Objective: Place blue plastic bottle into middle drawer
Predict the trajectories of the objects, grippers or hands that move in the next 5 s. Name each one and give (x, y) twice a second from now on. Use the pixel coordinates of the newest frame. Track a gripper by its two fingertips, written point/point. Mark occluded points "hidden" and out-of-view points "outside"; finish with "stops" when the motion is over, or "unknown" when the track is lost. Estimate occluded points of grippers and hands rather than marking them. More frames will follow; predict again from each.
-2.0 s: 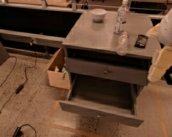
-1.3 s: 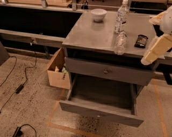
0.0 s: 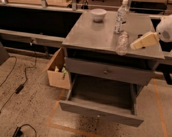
robot gripper with yellow fingers: (131, 47)/(140, 38) (132, 42)/(139, 36) (130, 36)/(136, 32) (127, 30)/(132, 27) (122, 27)/(126, 24) (117, 24)/(122, 20) (113, 20)/(117, 17) (112, 19)/(117, 15) (114, 18)/(118, 15) stops

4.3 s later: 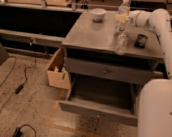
blue-labeled plastic bottle with white cap: (123, 16) (122, 17) (121, 17) (121, 18) (120, 22) (113, 36) (109, 48) (107, 59) (106, 69) (103, 76) (100, 83)
clear ribbed water bottle: (121, 43) (122, 44) (123, 44) (124, 44) (124, 44) (122, 44) (119, 43) (118, 43) stops
robot gripper with yellow fingers: (116, 17)/(120, 14) (115, 18)/(119, 15) (114, 19)/(118, 15) (113, 20)/(117, 16) (112, 23)/(116, 19) (105, 37)/(110, 32) (102, 51)/(107, 44) (100, 62)/(105, 54) (99, 72)/(104, 65) (96, 79)/(101, 71) (94, 86)/(99, 78)

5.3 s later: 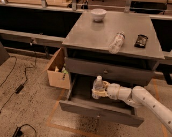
blue-labeled plastic bottle with white cap: (98, 88) (97, 89) (96, 91) (96, 91) (95, 91) (94, 93) (94, 94) (94, 95) (96, 95) (98, 96) (104, 98)
robot gripper with yellow fingers: (92, 91)/(97, 82) (92, 92)/(97, 83) (92, 94)/(96, 85) (92, 94)/(96, 85) (91, 94)/(94, 86) (90, 95)/(94, 87) (89, 97)/(93, 88) (90, 97)/(95, 88) (92, 98)/(98, 85) (93, 99)/(102, 83) (97, 96)/(104, 85)

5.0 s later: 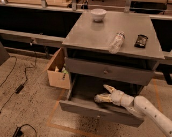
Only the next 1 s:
blue-labeled plastic bottle with white cap: (104, 98) (115, 101) (120, 98)
robot gripper with yellow fingers: (97, 96)/(104, 85) (102, 97)/(108, 88) (109, 97)/(113, 91)

